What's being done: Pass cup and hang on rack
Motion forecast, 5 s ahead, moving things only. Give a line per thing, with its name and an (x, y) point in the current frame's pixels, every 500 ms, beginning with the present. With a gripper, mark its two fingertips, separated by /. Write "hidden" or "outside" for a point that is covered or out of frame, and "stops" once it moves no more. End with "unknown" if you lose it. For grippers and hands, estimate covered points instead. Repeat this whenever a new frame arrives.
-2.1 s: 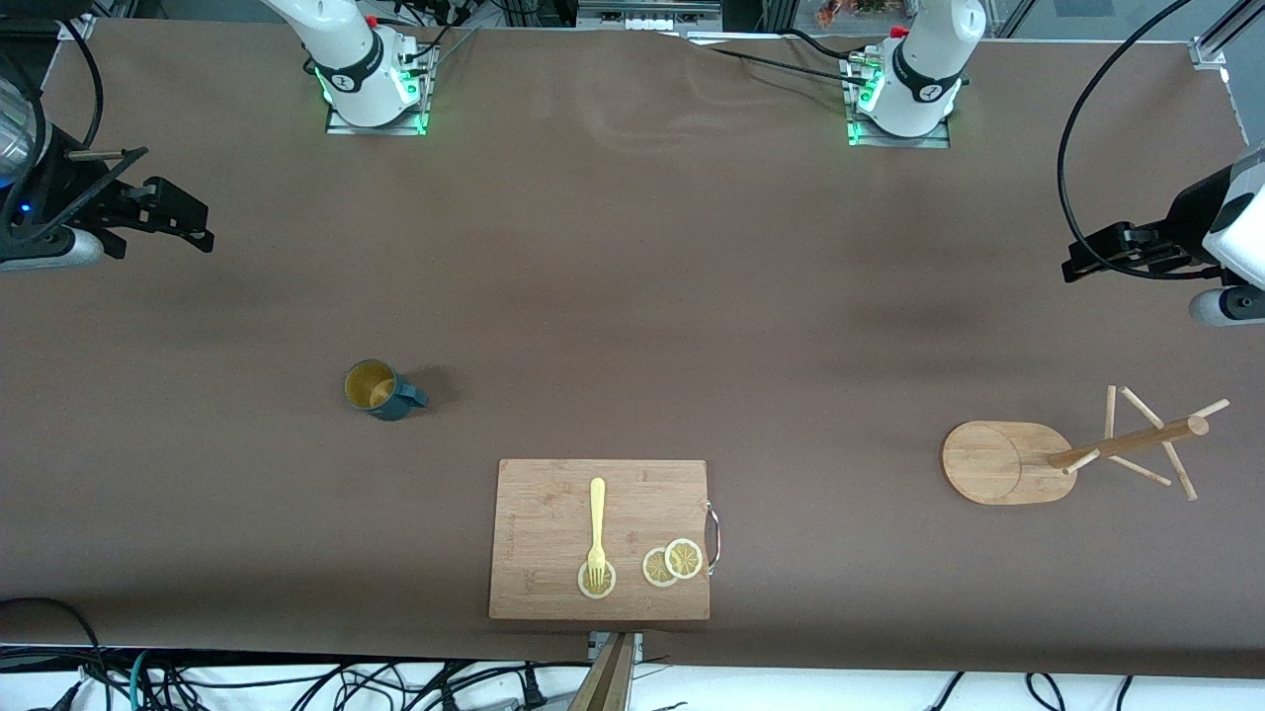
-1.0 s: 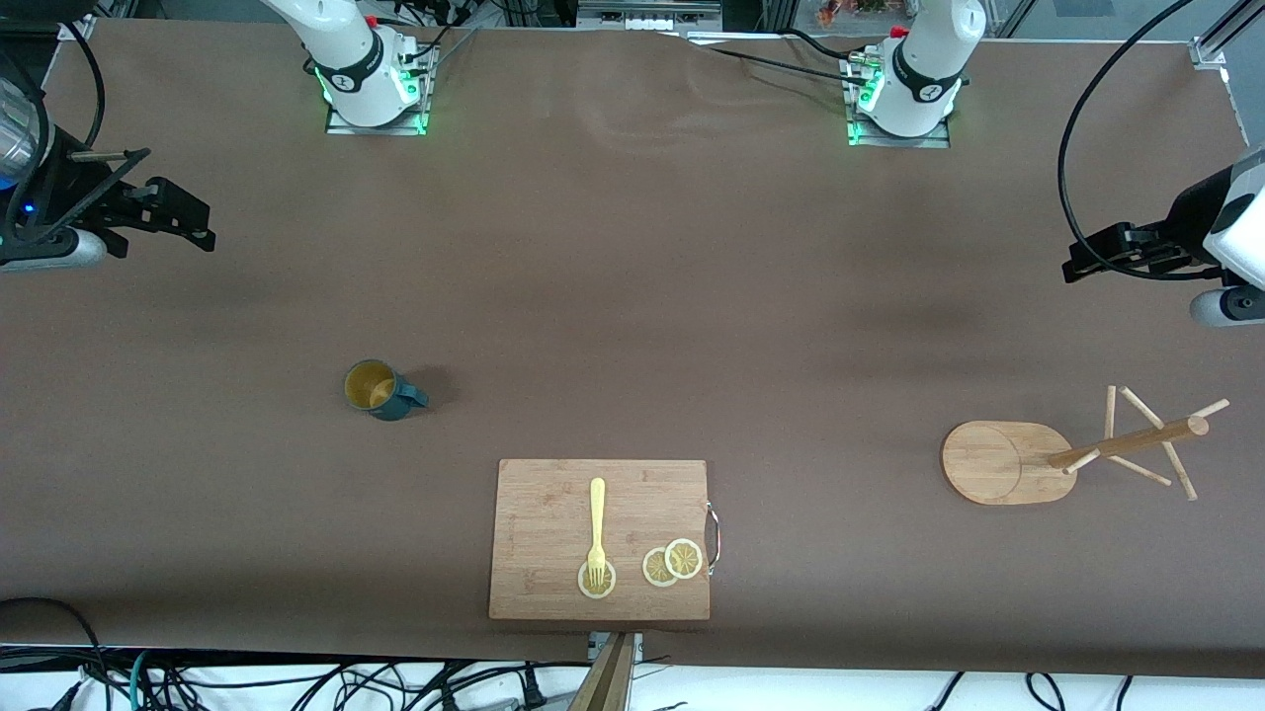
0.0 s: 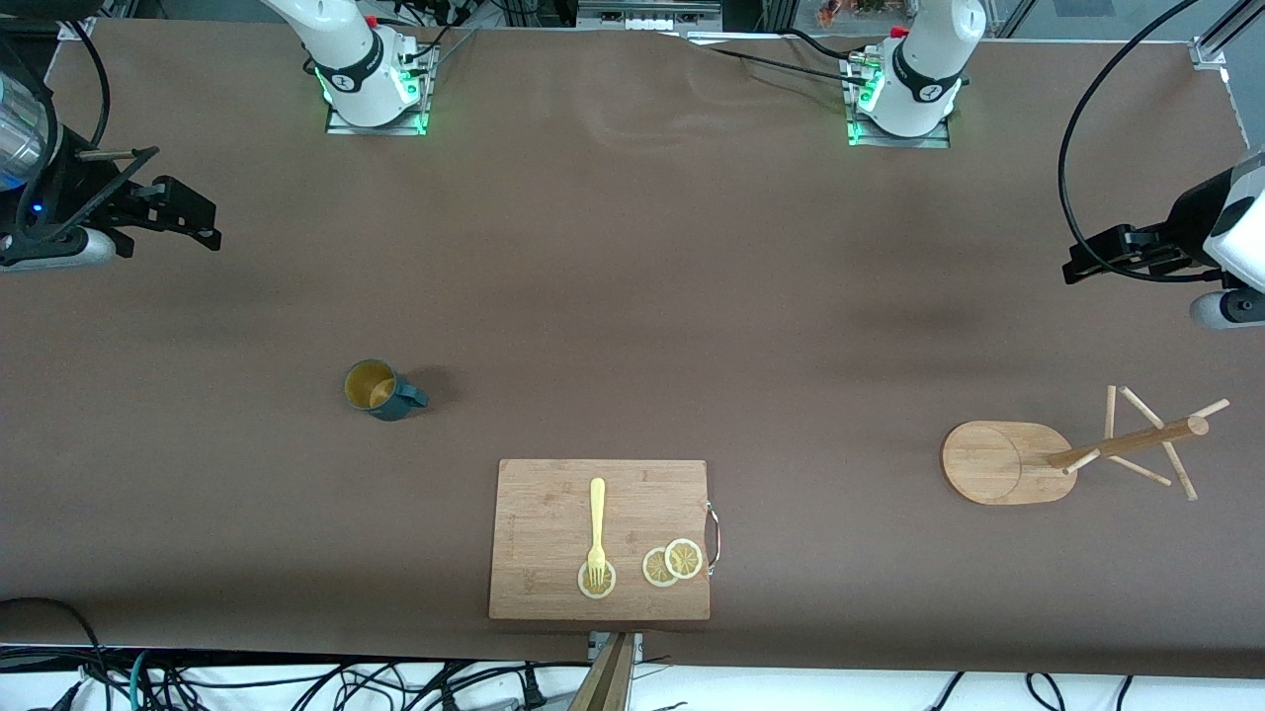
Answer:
robot's right gripper: (135, 249)/(214, 243) (135, 249)/(214, 243) (138, 250)/(216, 244) (141, 253)/(219, 247) (185, 287)/(259, 278) (229, 307)/(299, 298) (262, 342)/(325, 335) (295, 363)/(353, 356) (315, 383)/(369, 377) (326, 384)/(370, 379) (342, 382)/(361, 380)

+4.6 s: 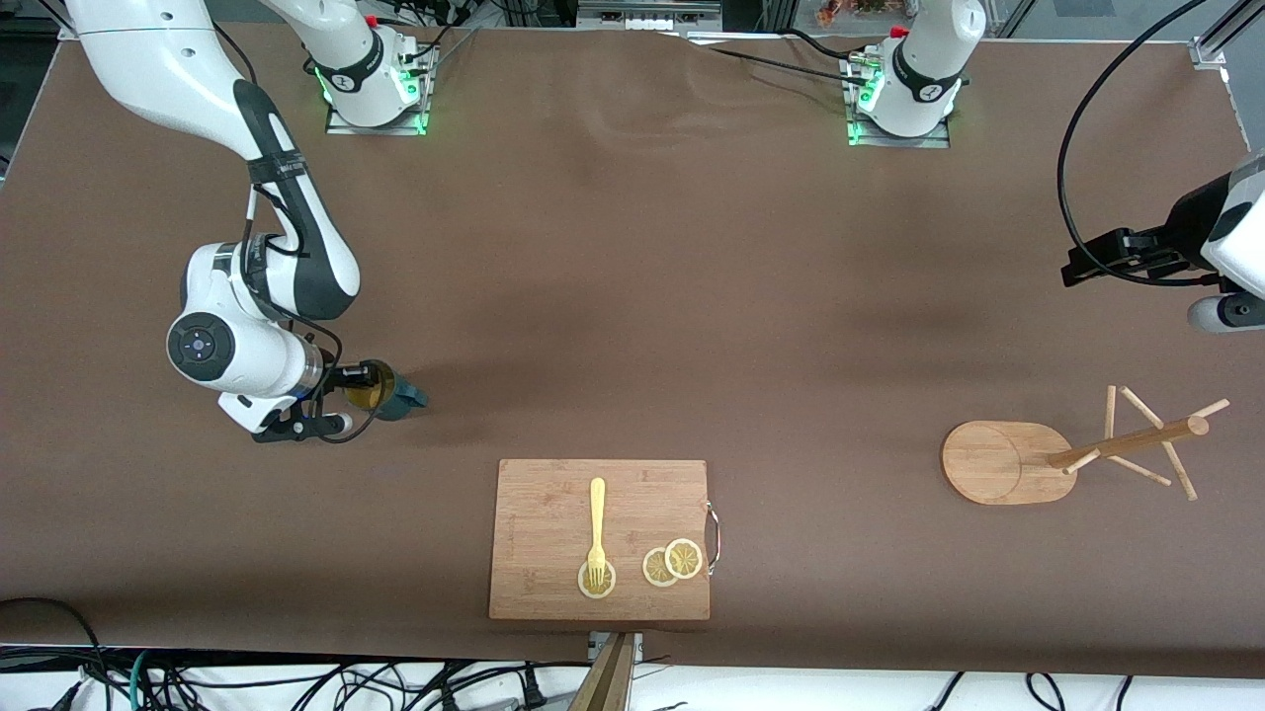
teal mug with yellow interior: (383, 389) (385, 384) (437, 369) (528, 347) (619, 326) (733, 288) (743, 284) stops
robot's right gripper: (329, 384)/(368, 380) (346, 382)/(359, 380) (363, 378)/(366, 378) (435, 363)/(438, 363) (577, 324)/(580, 324) (698, 282)/(701, 283) (714, 277)/(717, 278) (712, 273)/(727, 274) (709, 269)/(738, 272) (650, 259)/(714, 270) (428, 297)/(496, 315)

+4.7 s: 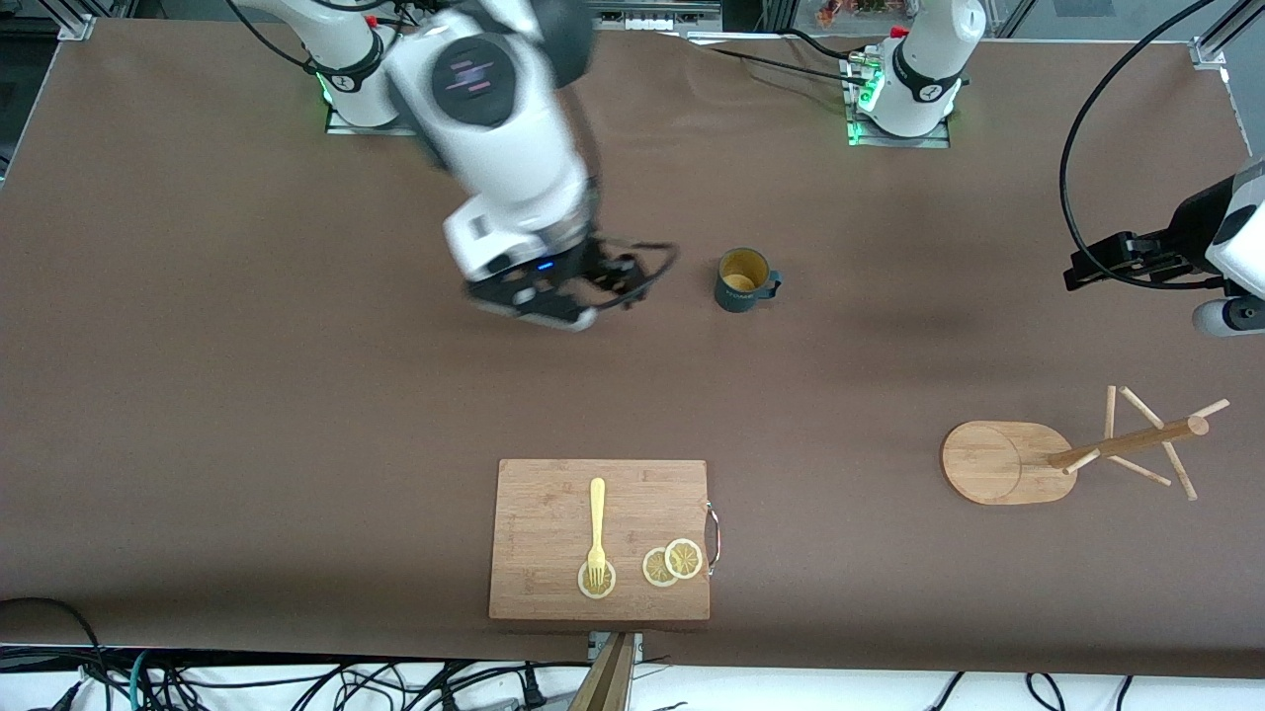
robot's left gripper: (1070, 280)/(1146, 274) (1068, 281)/(1144, 275) (1048, 285)/(1124, 281) (1025, 284)/(1095, 300) (970, 291)/(1009, 341) (916, 281)/(930, 338) (870, 268)/(872, 323) (837, 257)/(838, 307) (812, 262)/(814, 308) (790, 265)/(793, 311) (774, 260)/(776, 306)
robot's right gripper: (558, 285)/(624, 302) (339, 278)/(408, 294) (189, 229)/(261, 236) (164, 236)/(239, 242) (172, 251)/(246, 256) (166, 241)/(242, 244) stops

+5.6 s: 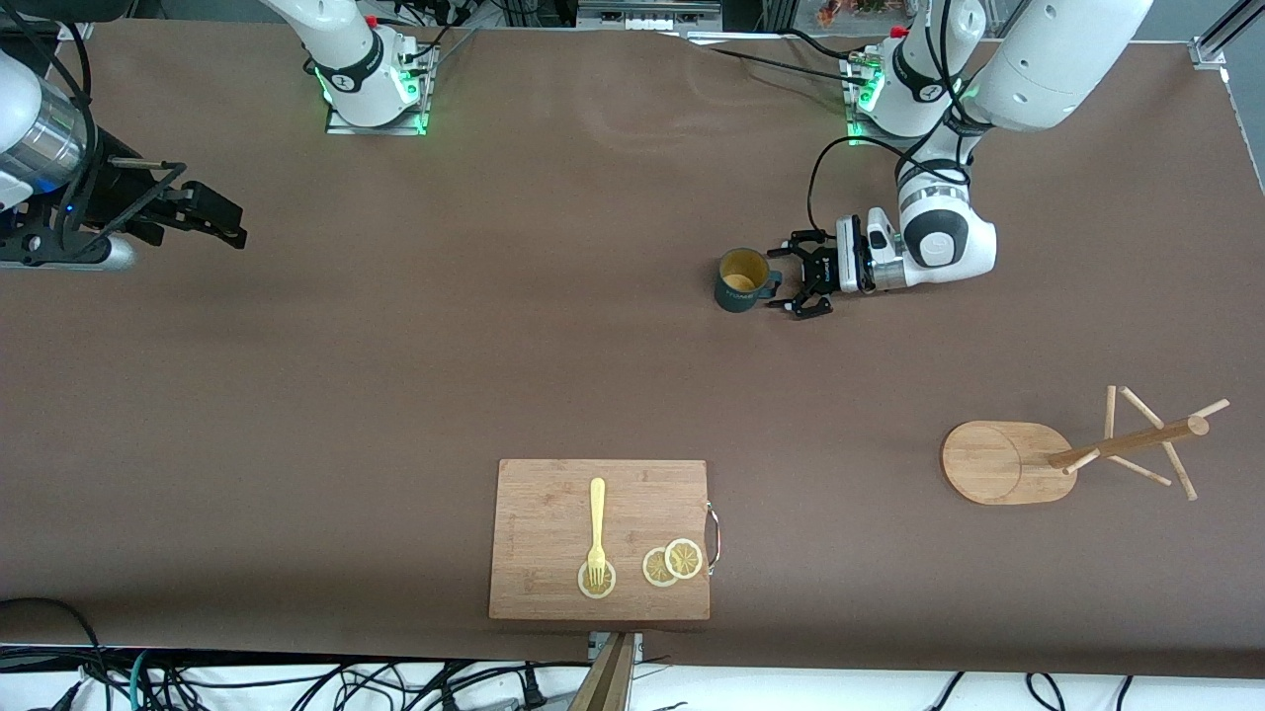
teal mug with yellow interior: (745, 280) (745, 280) (741, 275) (804, 291) (867, 308) (980, 321) (1028, 329) (1069, 337) (1089, 346) (1099, 361) (1108, 373)
robot's left gripper: (767, 257)/(770, 304) (761, 261)/(762, 299) (758, 278)/(758, 289) (788, 296)/(789, 307) (873, 287)/(876, 299) (991, 280)/(994, 290) (1027, 282)/(1026, 286) (1074, 289)/(1067, 292) (1089, 298)/(1079, 300) (1107, 315)/(1095, 317) (1116, 332)/(1103, 333)

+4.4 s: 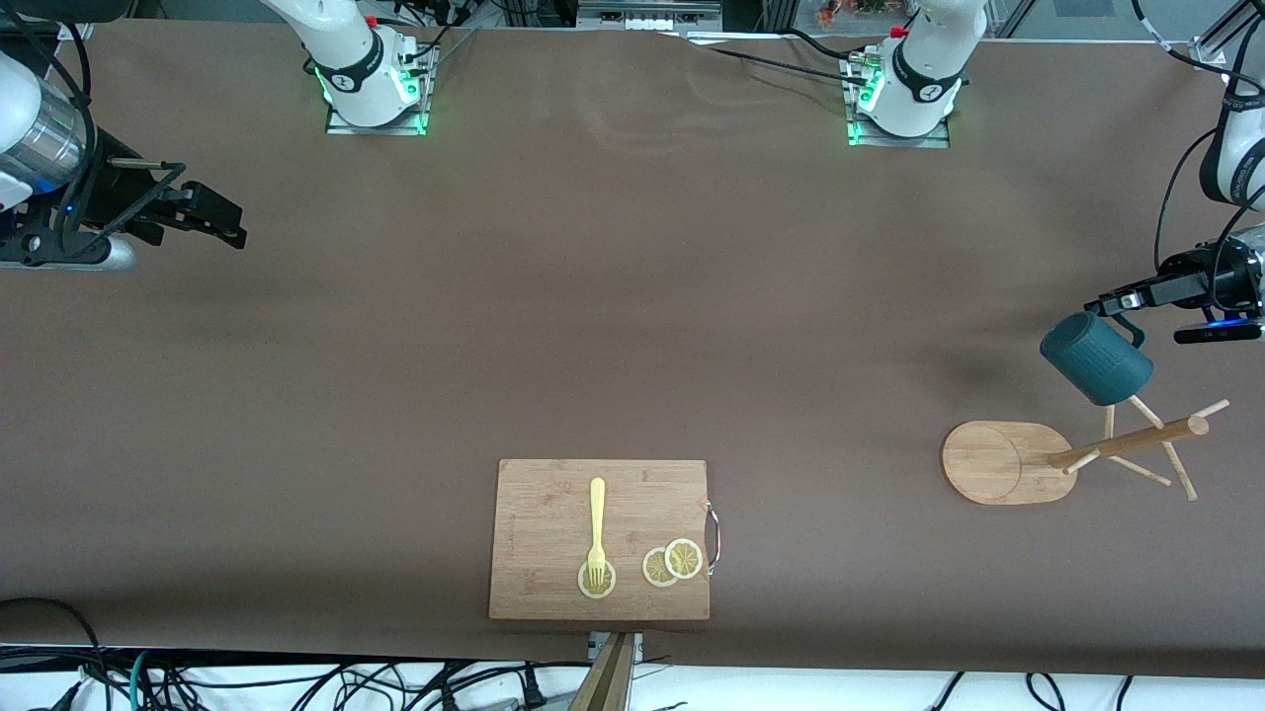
teal mug with yellow interior: (1097, 357) (1106, 369) (1114, 381) (1123, 393) (1116, 398) stops
robot's left gripper: (1100, 310)/(1089, 311) (1113, 329)/(1099, 331) (1119, 339)/(1105, 340) (1123, 345)/(1110, 347) (1121, 348)/(1106, 350) (1136, 343)/(1100, 349) (1152, 315)/(1095, 330) (1154, 273)/(1110, 291) (1188, 239)/(1169, 261) (1128, 250)/(1164, 279) (1100, 304)/(1172, 336)

